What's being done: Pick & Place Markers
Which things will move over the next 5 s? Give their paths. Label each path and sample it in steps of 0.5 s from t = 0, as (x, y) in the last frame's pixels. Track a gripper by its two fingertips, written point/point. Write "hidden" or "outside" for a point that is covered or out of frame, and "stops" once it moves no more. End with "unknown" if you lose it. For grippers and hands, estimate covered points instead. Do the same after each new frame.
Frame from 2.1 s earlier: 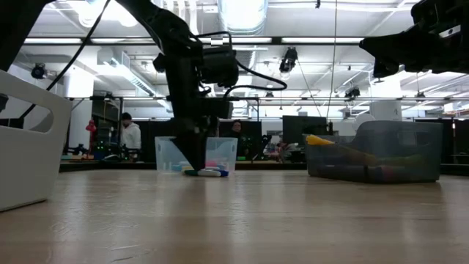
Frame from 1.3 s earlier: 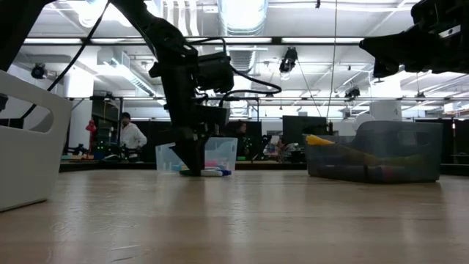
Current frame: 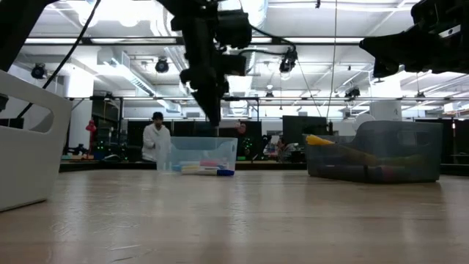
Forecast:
green-capped marker: (213, 123) (211, 124) (203, 128) (200, 136) (196, 145) (195, 153) (194, 161) stops
robot's left gripper: (213, 124)/(213, 124) (208, 120)/(208, 121) (201, 123)/(201, 123) (194, 135)/(195, 135) (191, 143)/(192, 144) (190, 143)/(192, 144) (195, 131)/(196, 133) (205, 120)/(204, 120) (216, 135)/(213, 136) (217, 153)/(213, 155) (218, 161)/(215, 165)

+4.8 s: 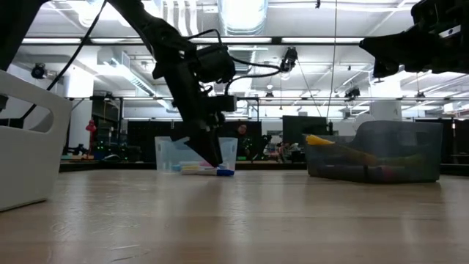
blue-capped marker: (215, 172) (214, 172) (215, 169) (218, 160) (219, 175) (213, 176) (216, 176) (224, 175) (229, 162) (223, 133) (208, 125)
robot's left gripper: (218, 157)/(215, 161) (215, 167)/(212, 172) (214, 170)/(213, 170) (220, 145)/(219, 145) (223, 113)/(223, 113) (215, 135)/(213, 135) (204, 168)/(199, 171) (206, 174)/(201, 176) (205, 170)/(204, 171) (206, 126)/(205, 126) (193, 119)/(193, 119)

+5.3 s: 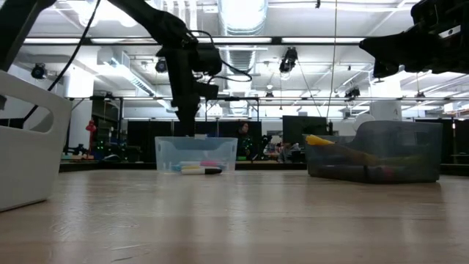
green-capped marker: (194, 164) (194, 164) (194, 164) (194, 164) (194, 164) (194, 164) (194, 164) (197, 164) (201, 165) (206, 166) (208, 166)
blue-capped marker: (199, 136) (188, 152) (188, 155) (191, 159) (194, 162) (196, 163) (196, 163) (200, 164) (207, 165) (214, 167) (217, 167)
clear light-blue plastic bin: (196, 154) (196, 154) (196, 154) (196, 154) (196, 154) (196, 154) (196, 154) (199, 154) (205, 154) (211, 155) (212, 155)
robot's left gripper: (190, 131)/(190, 131) (185, 146)/(185, 146) (186, 145)/(186, 146) (185, 133)/(186, 135) (195, 112)/(195, 112) (192, 132)/(190, 131) (192, 152)/(191, 155) (192, 158)/(191, 162) (190, 159)/(189, 163) (187, 166)/(185, 169) (186, 165)/(184, 169)

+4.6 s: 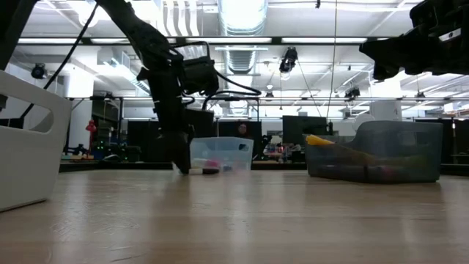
black-capped marker: (199, 172) (198, 172) (197, 172) (202, 163) (218, 175) (221, 175) (216, 175) (210, 174) (207, 169) (213, 147) (218, 125)
robot's left gripper: (187, 164)/(185, 168) (186, 166)/(184, 170) (183, 168)/(183, 169) (182, 145)/(182, 145) (203, 119)/(203, 119) (209, 132)/(216, 130) (213, 155)/(222, 155) (210, 175)/(219, 176) (192, 173)/(194, 175) (192, 173)/(192, 173) (203, 137)/(202, 137)

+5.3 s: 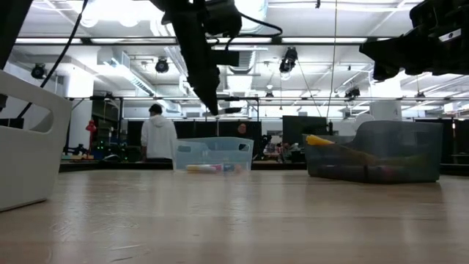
black-capped marker: (221, 111) (212, 126) (204, 139) (205, 158) (206, 165) stops
robot's left gripper: (213, 111)/(212, 111) (205, 115)/(205, 116) (200, 135)/(200, 135) (200, 135)/(201, 136) (203, 126)/(205, 127) (212, 72)/(212, 72) (159, 41)/(159, 41) (122, 49)/(122, 49) (111, 64)/(111, 64) stops
robot's right gripper: (361, 49)/(360, 49) (361, 49)/(360, 49) (361, 49)/(360, 49) (361, 49)/(360, 49) (361, 49)/(360, 49) (361, 49)/(360, 49) (361, 49)/(360, 49) (361, 49)/(360, 49) (361, 49)/(360, 49) (361, 62)/(361, 62) (361, 62)/(361, 62)

